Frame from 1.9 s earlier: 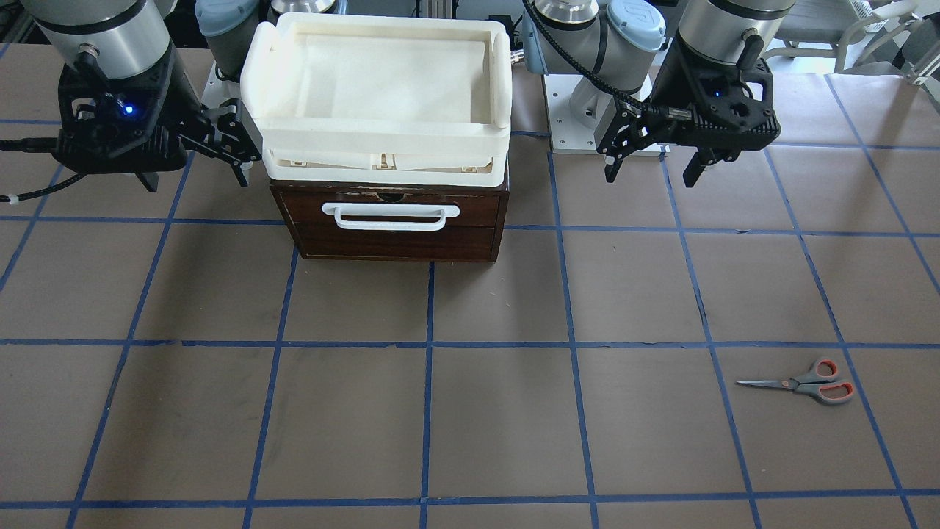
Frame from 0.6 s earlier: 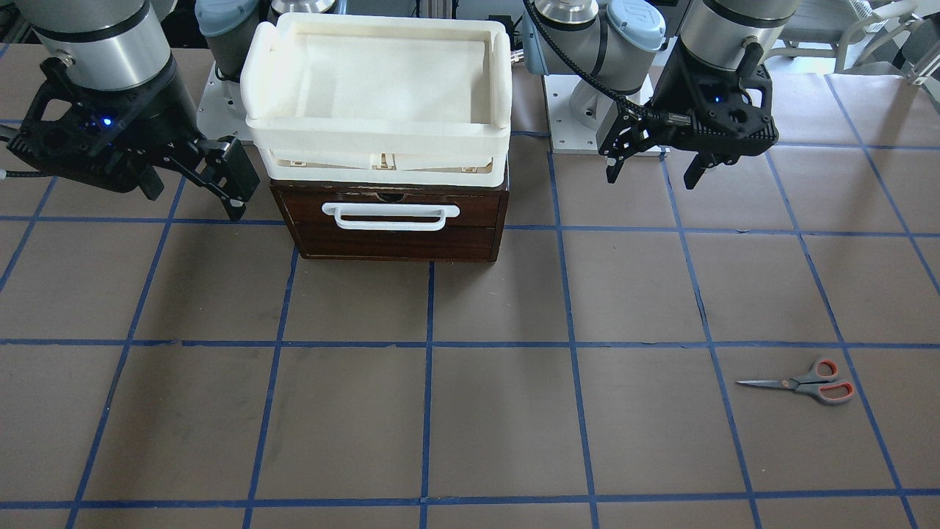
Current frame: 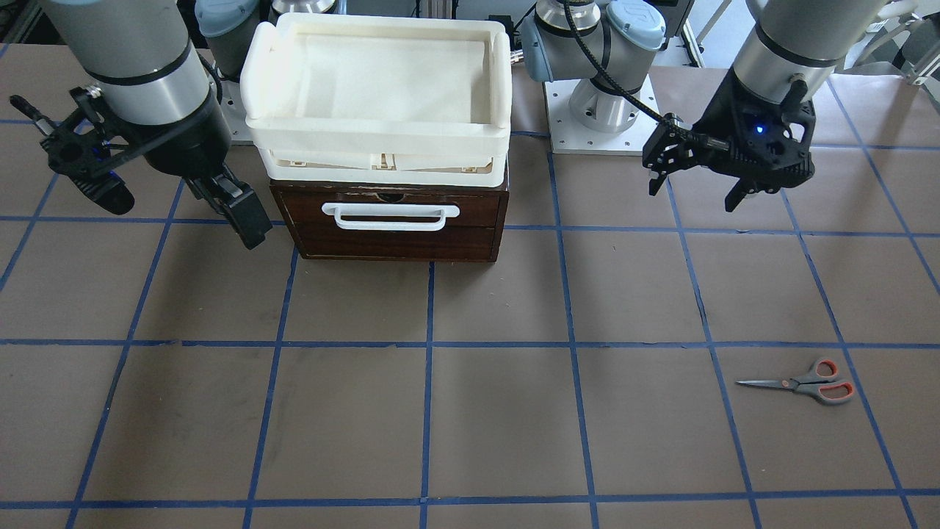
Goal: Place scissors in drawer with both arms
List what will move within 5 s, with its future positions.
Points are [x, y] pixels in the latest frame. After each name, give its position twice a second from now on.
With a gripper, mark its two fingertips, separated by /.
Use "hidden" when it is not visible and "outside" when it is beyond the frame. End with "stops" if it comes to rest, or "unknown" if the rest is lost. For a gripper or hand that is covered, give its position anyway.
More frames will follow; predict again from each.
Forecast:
robot's left gripper: [723, 208]/[655, 194] [793, 273]/[727, 247] [813, 339]/[752, 308] [823, 378]/[775, 333] [827, 411]/[798, 359] [823, 422]/[803, 370] [818, 425]/[800, 374] [809, 414]/[793, 364] [806, 413]/[792, 368] [801, 409]/[791, 374] [798, 402]/[792, 383]
robot's right gripper: [257, 241]/[210, 193] [322, 259]/[294, 202] [367, 273]/[350, 215] [388, 273]/[377, 215] [392, 279]/[385, 222] [391, 274]/[386, 218] stops

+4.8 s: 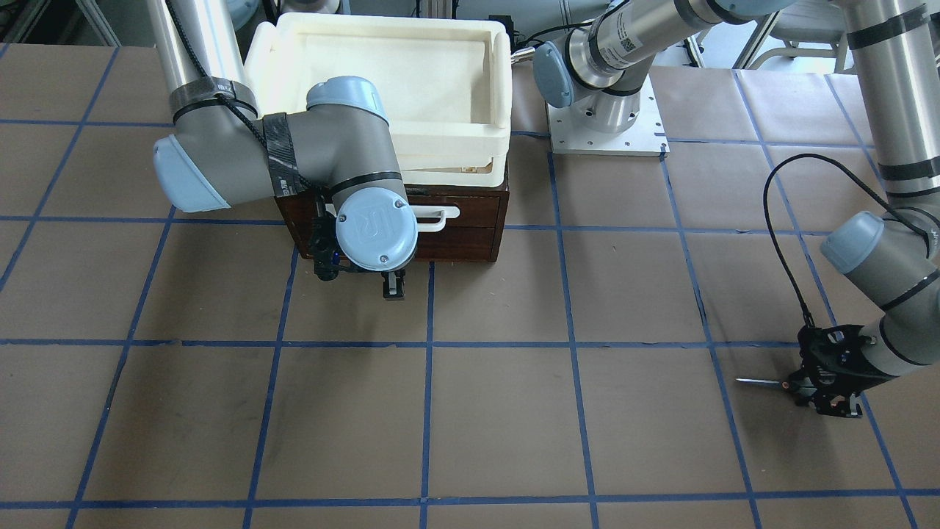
scissors with orange-grey handles: [801, 384] [807, 383] [812, 381] [802, 359] [786, 331] [725, 265] [672, 212] [648, 206] [631, 201] stops
wooden drawer with white handle: [391, 185] [390, 191] [389, 198] [388, 208] [388, 217] [386, 226] [384, 234] [383, 242] [382, 250] [380, 255] [379, 261]
robot's left gripper: [800, 407]/[791, 378] [799, 401]/[794, 384] [813, 397]/[807, 380] [816, 383]/[810, 365] [794, 348]/[789, 329] [733, 267]/[727, 248] [656, 222]/[651, 203] [629, 216]/[625, 197] stops
robot's right gripper: [393, 272]/[391, 218] [393, 278]/[391, 225] [397, 298]/[392, 245] [395, 312]/[385, 258] [396, 326]/[384, 272] [397, 340]/[383, 284] [389, 349]/[375, 293] [385, 363]/[372, 306] [377, 374]/[363, 316] [371, 385]/[357, 327] [369, 389]/[355, 331]

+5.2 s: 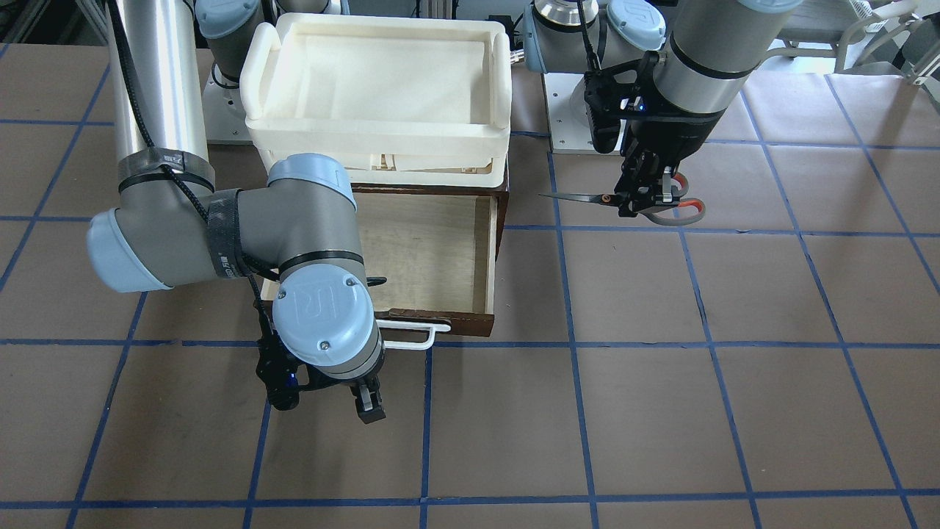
scissors with orange-grey handles: [629, 201] [631, 201] [633, 201] [588, 210] [532, 221] [476, 232] [448, 241] [428, 250] [415, 256] [414, 260] [410, 264]
robot's left gripper: [625, 214]/[621, 195] [627, 215]/[623, 196] [628, 214]/[623, 196] [614, 218]/[610, 199] [545, 227]/[543, 208] [470, 245]/[470, 227] [430, 258]/[430, 241] [410, 265]/[411, 248] [410, 266]/[411, 250] [409, 271]/[410, 255] [404, 273]/[405, 256]
robot's right gripper: [369, 392]/[354, 333] [368, 395]/[353, 336] [361, 377]/[346, 315] [334, 347]/[296, 292] [249, 296]/[185, 254] [225, 259]/[148, 235] [255, 231]/[171, 235] [253, 219]/[169, 227] [244, 216]/[160, 223] [244, 203]/[161, 208] [245, 203]/[163, 208]

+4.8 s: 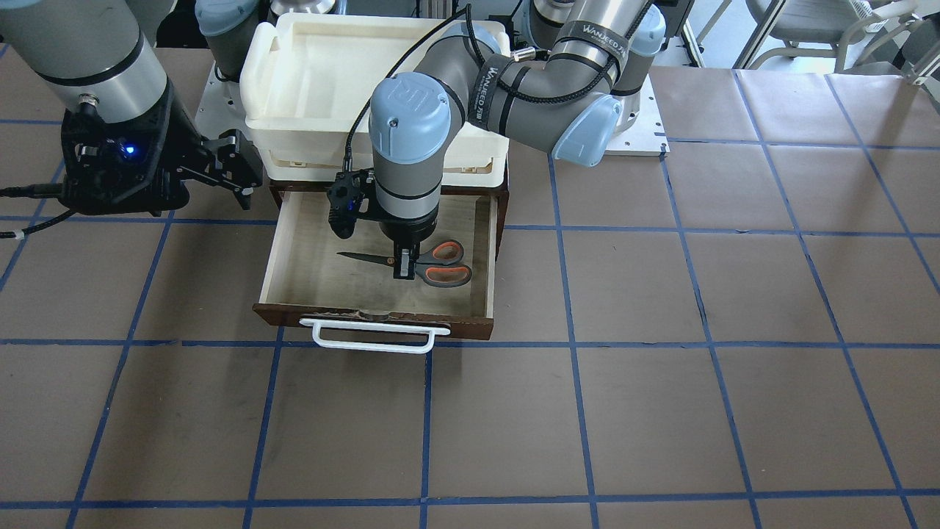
robot's left gripper: [406, 274]/[407, 257] [404, 273]/[406, 255] [402, 280]/[406, 235] [415, 259]/[416, 210] [550, 235]/[526, 180] [652, 210]/[599, 170] [658, 181]/[595, 171] [655, 185]/[594, 181] [677, 182]/[610, 181] [684, 169]/[613, 170] [671, 166]/[600, 166]

